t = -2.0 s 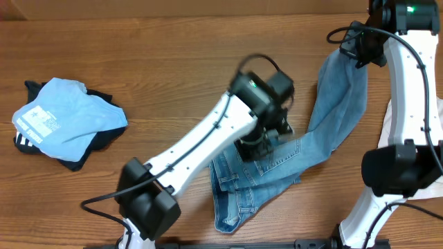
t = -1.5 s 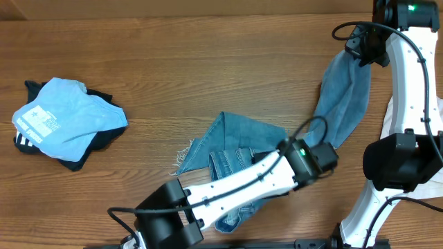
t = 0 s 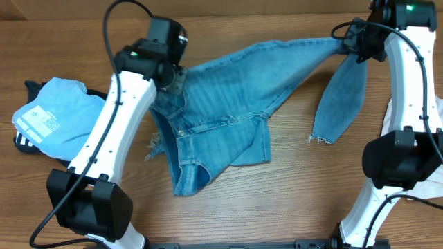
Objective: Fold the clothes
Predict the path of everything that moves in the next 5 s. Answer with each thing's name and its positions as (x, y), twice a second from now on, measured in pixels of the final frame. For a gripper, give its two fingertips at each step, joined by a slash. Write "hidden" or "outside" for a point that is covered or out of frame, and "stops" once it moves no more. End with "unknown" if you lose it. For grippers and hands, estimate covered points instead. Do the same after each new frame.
blue jeans: (239, 104) (230, 105) (230, 106) (232, 103) (232, 99) (234, 93) (233, 92) (232, 93) (232, 93) (236, 88) (239, 84)
robot's left gripper: (169, 81)/(170, 81) (167, 72)/(168, 73) (160, 75)/(160, 75) (160, 72)/(161, 72) (160, 72)/(161, 72) (160, 73)/(161, 73) (148, 69)/(171, 74) (157, 85)/(180, 90) (168, 175)/(189, 177) (185, 114)/(185, 114) (179, 69)/(179, 70)
robot's right gripper: (354, 50)/(354, 50) (340, 54)/(342, 55) (361, 60)/(368, 62) (318, 109)/(335, 116) (345, 104)/(345, 104) (389, 69)/(390, 69) (372, 53)/(393, 70) (342, 75)/(368, 91) (302, 112)/(328, 121) (289, 130)/(312, 135) (229, 136)/(250, 137)

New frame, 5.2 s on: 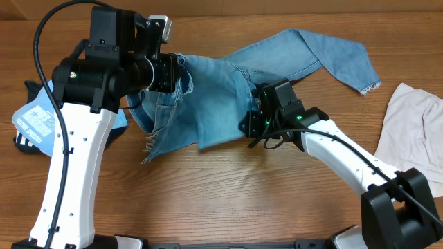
blue jeans: (239, 84) (242, 82) (236, 77) (230, 72) (226, 69) (228, 76) (249, 107) stops
robot's left gripper: (178, 69)/(179, 69) (175, 68)/(176, 68) (175, 67)/(175, 67) (176, 40)/(176, 40) (173, 26)/(173, 26) (171, 32)/(172, 32) (103, 65)/(147, 70) (121, 87)/(161, 88) (124, 112)/(149, 102) (100, 86)/(126, 75) (99, 87)/(126, 76)
robot's right gripper: (242, 127)/(244, 127) (259, 79)/(292, 74) (258, 132)/(276, 140) (221, 139)/(240, 141) (234, 139)/(234, 139) (311, 142)/(311, 142) (390, 117)/(406, 130) (277, 105)/(300, 113) (159, 149)/(186, 147) (144, 141)/(170, 152) (155, 149)/(174, 149)

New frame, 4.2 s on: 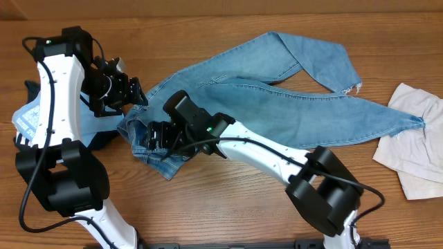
blue jeans: (249, 107) (249, 107) (249, 107) (250, 107) (250, 106) (251, 106) (251, 106) (250, 106) (248, 108) (245, 117) (243, 119)
robot's left gripper: (123, 113)/(147, 102) (99, 86)/(125, 75) (100, 87)/(126, 76) (111, 83)/(135, 78) (151, 147)/(173, 155) (152, 145)/(158, 148) (167, 126)/(179, 129) (152, 145)/(165, 148) (175, 131)/(175, 131) (203, 195)/(204, 196) (165, 141)/(165, 141)
robot's right gripper: (143, 143)/(169, 149) (150, 139)/(167, 146) (162, 146)/(182, 145) (188, 133)/(214, 137) (327, 77)/(354, 99) (326, 76)/(353, 97) stops

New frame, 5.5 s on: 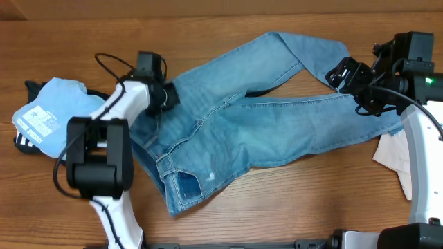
blue jeans: (239, 119) (232, 105) (230, 105) (230, 107) (229, 131) (228, 136) (234, 131) (235, 130) (255, 124) (260, 124) (247, 112)
robot's left gripper: (171, 104)/(171, 104) (144, 58)/(149, 57) (198, 94)/(200, 94) (179, 161)/(179, 161) (143, 182)/(143, 182) (143, 182)/(143, 182) (143, 182)/(143, 182) (144, 152)/(148, 150) (123, 101)/(137, 97) (177, 87)/(177, 87) (152, 71)/(152, 71)
robot's right gripper: (327, 77)/(354, 97) (328, 83)/(355, 104) (328, 95)/(355, 116) (330, 95)/(357, 115) (351, 91)/(364, 107) (330, 102)/(333, 103) (368, 1)/(378, 8) (328, 56)/(328, 56) (344, 74)/(344, 74) (345, 35)/(354, 44) (279, 76)/(292, 81)

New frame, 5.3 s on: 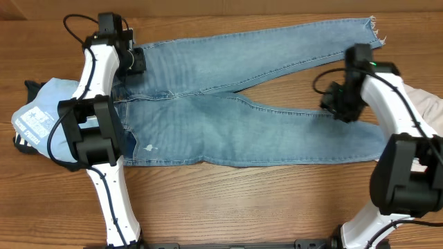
blue jeans: (232, 101) (232, 101) (232, 101) (232, 101) (232, 101) (233, 102) (236, 103) (238, 104) (239, 113) (239, 125) (239, 128)
white cloth: (419, 140) (419, 140) (427, 145) (439, 151) stops
robot's left gripper: (135, 69)/(142, 68) (137, 45)/(150, 46) (108, 45)/(137, 47) (121, 144)/(145, 141) (131, 173)/(157, 158) (142, 161)/(147, 157) (142, 162)/(147, 160) (136, 153)/(140, 152) (117, 181)/(133, 175) (131, 162)/(144, 158) (199, 202)/(221, 213)
robot's right gripper: (322, 109)/(334, 116) (367, 122)/(374, 134) (414, 135)/(414, 136) (398, 112)/(404, 130) (369, 114)/(383, 136) (379, 131)/(396, 158) (380, 147)/(381, 150) (439, 131)/(439, 131) outside (382, 51)/(382, 51) (383, 63)/(383, 63)

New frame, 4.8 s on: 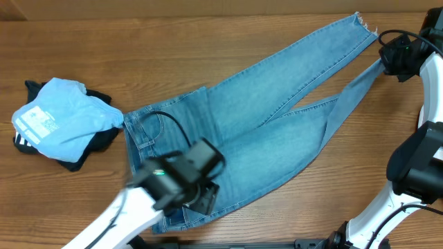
blue jeans: (239, 131) (239, 123) (239, 115) (237, 110) (235, 109) (236, 108) (237, 107) (237, 107) (236, 106) (235, 102) (235, 102)
robot's left gripper: (185, 189)/(209, 197) (199, 212)/(216, 225) (201, 192)/(202, 192) (150, 135)/(152, 135) (153, 118)/(154, 119) (153, 116)/(155, 117) (152, 120)/(154, 120) (166, 109)/(190, 119) (202, 102)/(202, 102) (183, 89)/(190, 93) (166, 69)/(187, 76)
robot's right gripper: (384, 60)/(384, 60) (382, 64)/(382, 64) (379, 65)/(379, 65) (390, 5)/(390, 5) (373, 17)/(373, 17) (393, 19)/(393, 19) (368, 18)/(373, 30) (350, 36)/(366, 60) (332, 36)/(348, 57) (330, 52)/(330, 52) (331, 69)/(331, 69)

